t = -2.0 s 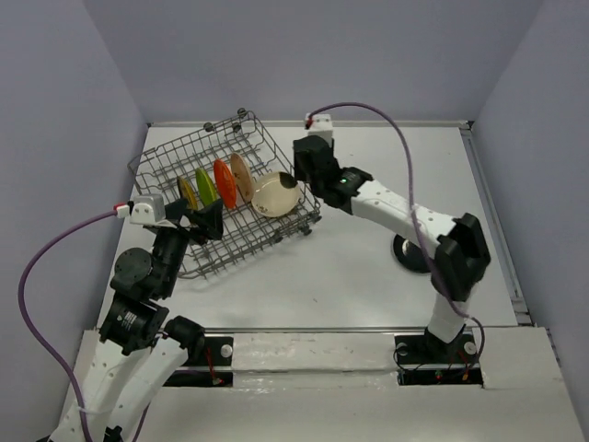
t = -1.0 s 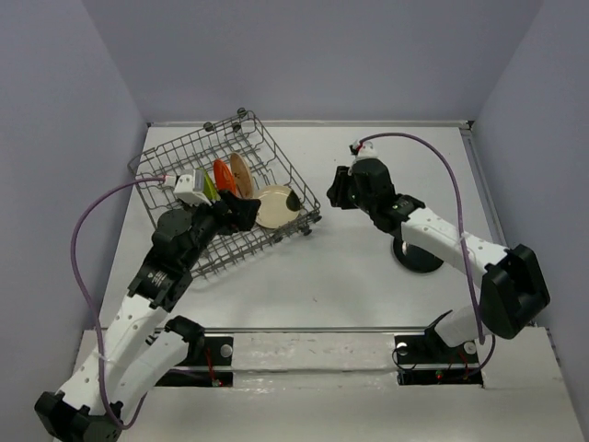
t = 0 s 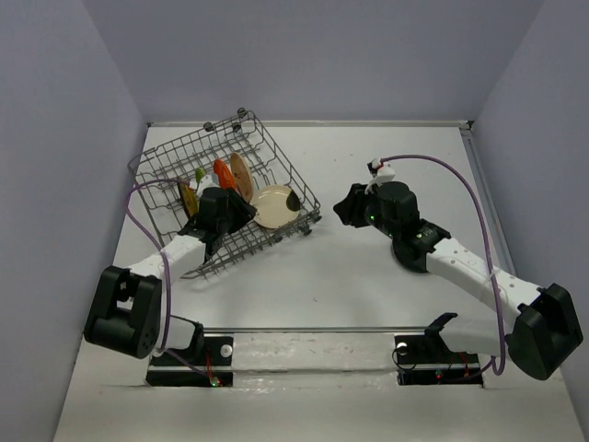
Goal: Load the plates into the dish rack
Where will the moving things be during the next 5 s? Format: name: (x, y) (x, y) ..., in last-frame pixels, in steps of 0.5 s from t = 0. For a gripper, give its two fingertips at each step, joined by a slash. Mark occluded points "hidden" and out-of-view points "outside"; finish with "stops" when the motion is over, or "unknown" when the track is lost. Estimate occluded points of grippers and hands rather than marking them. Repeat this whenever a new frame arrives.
cream plate with dark patch: (275, 206) (275, 206) (275, 206) (274, 203) (273, 188) (288, 210) (287, 217) (285, 217) (282, 210) (273, 155) (261, 154)
robot's left gripper: (244, 215)/(254, 208) (249, 217)/(255, 213) (253, 213)/(254, 212) (250, 208)/(250, 208) (246, 191)/(246, 191) (259, 208)/(259, 208) (259, 208)/(259, 208) (255, 208)/(255, 208) (247, 202)/(255, 206) (189, 197)/(222, 196) (191, 199)/(224, 197)
robot's right gripper: (334, 206)/(343, 205) (334, 208)/(342, 207) (334, 210)/(342, 209) (329, 211)/(338, 209) (309, 216)/(327, 205) (306, 203)/(317, 185) (296, 210)/(302, 198) (297, 201)/(307, 186) (290, 206)/(290, 206) (285, 147)/(286, 147) (272, 145)/(273, 145)

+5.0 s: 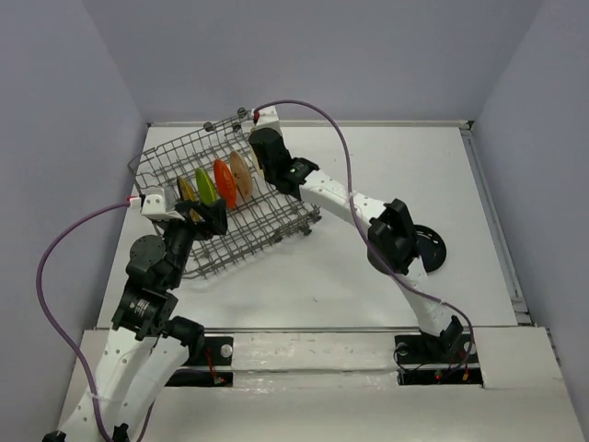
cream plate with dark patch: (260, 154) hidden hidden hidden hidden (251, 174) stops
black plate: (420, 249) (420, 249) (420, 249) (420, 249) (420, 249) (420, 249) (420, 249) (420, 249) (407, 238) (408, 225) (342, 155)
robot's right gripper: (270, 148)/(271, 147) (263, 155)/(264, 155) (260, 163)/(261, 163) (257, 166)/(260, 165) (257, 174)/(268, 170) (259, 164)/(280, 158) (397, 207)/(410, 214) (449, 249)/(457, 263) (425, 242)/(428, 248) (425, 237)/(425, 237) (371, 158)/(371, 158)

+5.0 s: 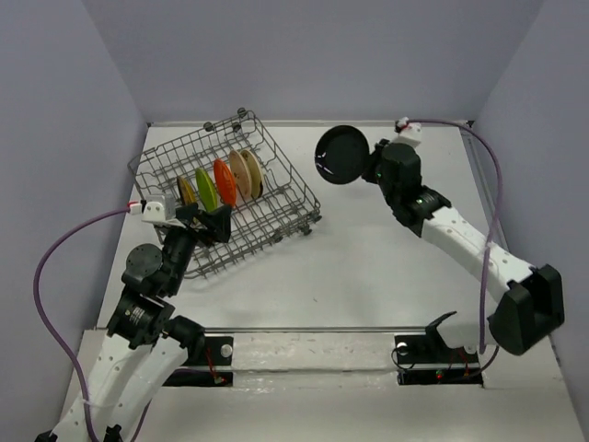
black plate: (342, 155) (293, 141) (272, 151) (264, 160) (261, 164) stops
robot's right gripper: (370, 158)/(370, 158) (309, 137)/(309, 137) (280, 137)/(280, 137) (274, 151)/(274, 151) (269, 153)/(269, 153) (267, 154)/(267, 154) (264, 166)/(265, 165) (264, 165)/(270, 162) (269, 158)/(279, 155) (309, 158)/(344, 151) (366, 207)/(400, 206)

